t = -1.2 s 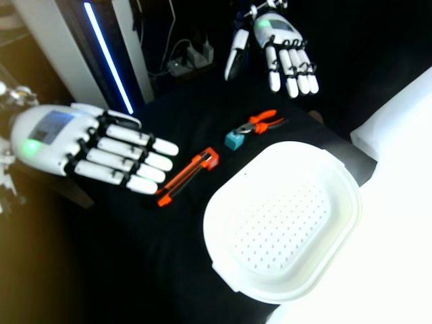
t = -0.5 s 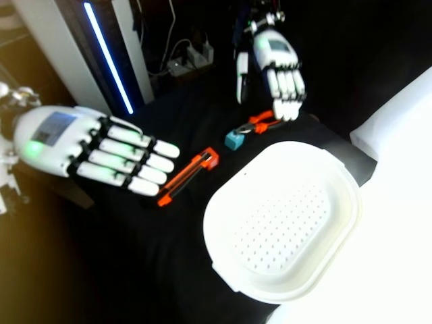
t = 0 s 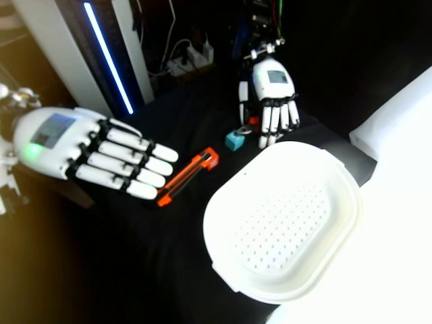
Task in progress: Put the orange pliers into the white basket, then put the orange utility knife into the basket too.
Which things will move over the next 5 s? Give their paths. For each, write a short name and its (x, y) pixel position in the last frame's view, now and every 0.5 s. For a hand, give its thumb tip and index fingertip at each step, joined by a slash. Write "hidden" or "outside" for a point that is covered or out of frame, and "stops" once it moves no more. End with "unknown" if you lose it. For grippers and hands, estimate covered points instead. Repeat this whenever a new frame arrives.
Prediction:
orange pliers: (263, 124) (272, 89) (278, 121) (281, 167) (277, 184) (278, 184) (267, 180) (250, 174) stops
orange and black utility knife: (184, 179) (184, 179) (184, 179) (184, 179) (184, 179) (184, 179) (173, 167) (158, 140) (178, 144) (225, 190) (237, 196)
white basket: (282, 222) (281, 218) (281, 214) (281, 211) (281, 211) (282, 211) (271, 206) (252, 199) stops
red cube: (209, 158) (209, 158) (209, 158) (209, 158) (209, 158) (209, 158) (205, 151) (198, 142) stops
teal cube: (234, 139) (234, 139) (234, 139) (234, 139) (234, 139) (234, 139) (225, 139) (212, 138) stops
left robot hand: (141, 136)/(177, 157) (143, 139)/(180, 157) (146, 141)/(183, 157) (149, 143)/(185, 156) (154, 146)/(190, 157) (167, 155)/(204, 168) (174, 152)/(207, 166) (171, 127)/(205, 135) (193, 127)/(231, 132) (239, 167)/(266, 179) (183, 115)/(222, 123)
right robot hand: (244, 126)/(262, 147) (258, 110)/(280, 107) (264, 138)/(287, 143) (265, 171)/(294, 194) (266, 144)/(310, 176) (274, 92)/(302, 103) (279, 75)/(285, 72) (282, 72)/(288, 69) (281, 71)/(287, 69) (279, 71)/(285, 69) (278, 60)/(303, 60)

